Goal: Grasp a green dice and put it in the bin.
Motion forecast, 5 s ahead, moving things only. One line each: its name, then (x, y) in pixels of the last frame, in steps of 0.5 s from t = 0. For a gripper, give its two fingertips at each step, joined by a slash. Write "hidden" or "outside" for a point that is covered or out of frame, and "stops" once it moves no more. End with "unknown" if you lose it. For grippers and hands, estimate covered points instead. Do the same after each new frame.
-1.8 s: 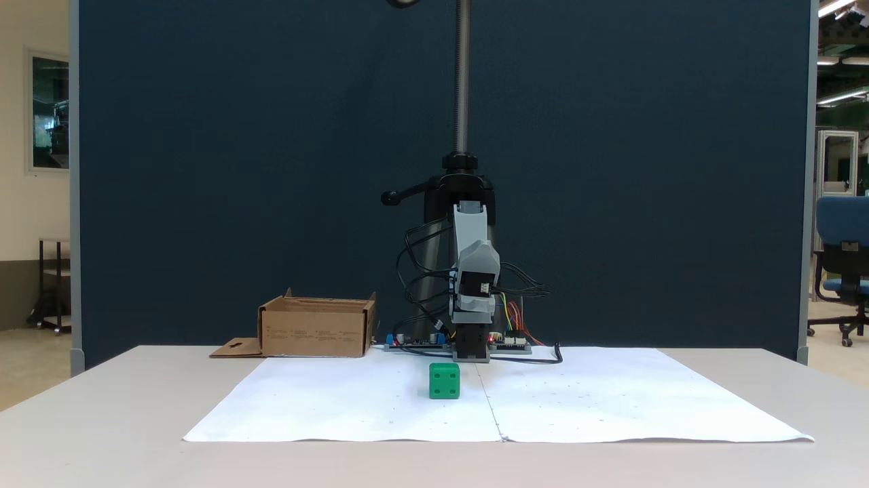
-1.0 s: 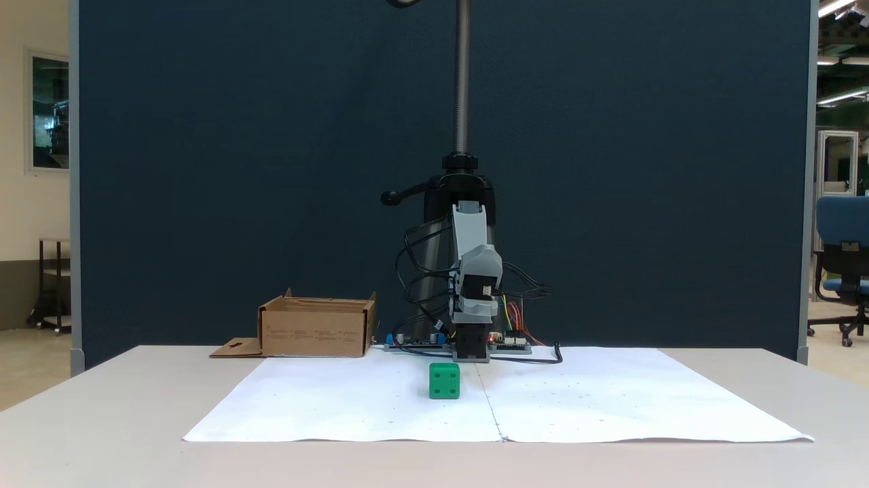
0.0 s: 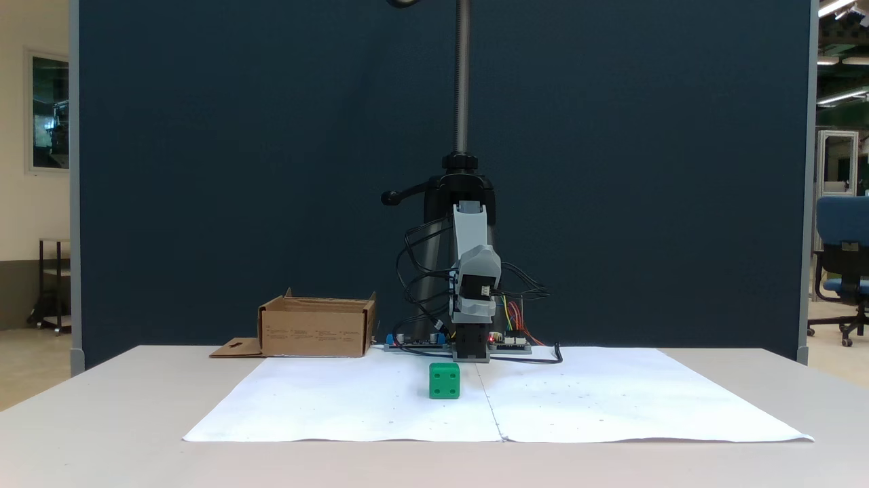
gripper: (490, 238)/(488, 281) (465, 227)/(463, 271) (478, 270)/(472, 300) (474, 321)/(465, 332) (463, 350)/(455, 353) (460, 357)/(455, 358) (451, 370)/(451, 369) (449, 386)/(450, 380) (448, 405)/(449, 396) (446, 408)/(447, 401) (443, 411)/(445, 405)

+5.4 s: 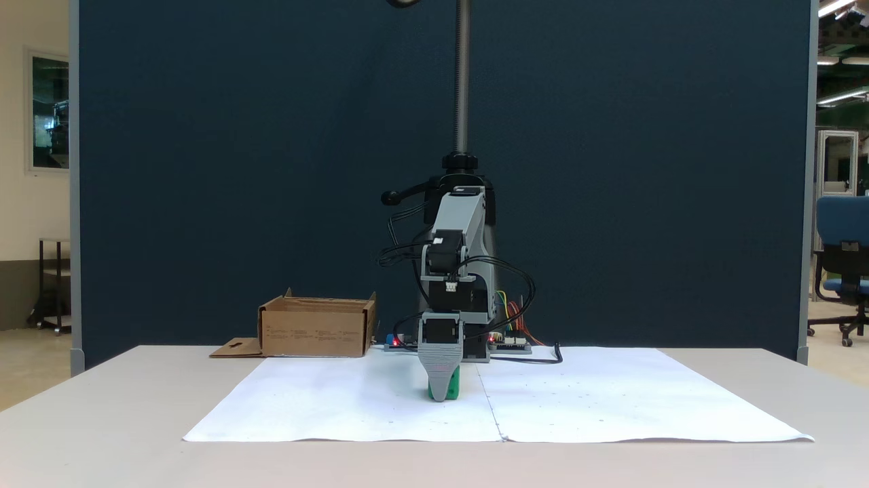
green dice: (444, 381) (428, 361) (304, 259) (299, 262) (322, 279) hidden hidden hidden hidden hidden hidden
gripper: (441, 411)/(443, 406) (418, 380)/(423, 384) (265, 240)/(280, 258) (271, 251)/(283, 264) (294, 273)/(309, 283) (278, 280)/(305, 296) (241, 210)/(259, 241) (311, 140)/(324, 185) (464, 179)/(471, 227) (483, 230)/(485, 275) (485, 273)/(483, 316)

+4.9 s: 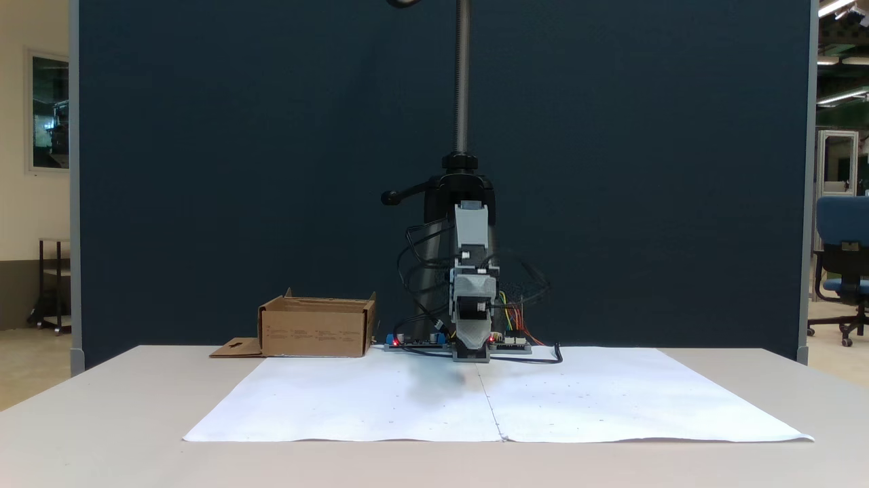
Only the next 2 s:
gripper: (485, 270)/(483, 313) (484, 263)/(482, 307) (482, 210)/(482, 251) stops

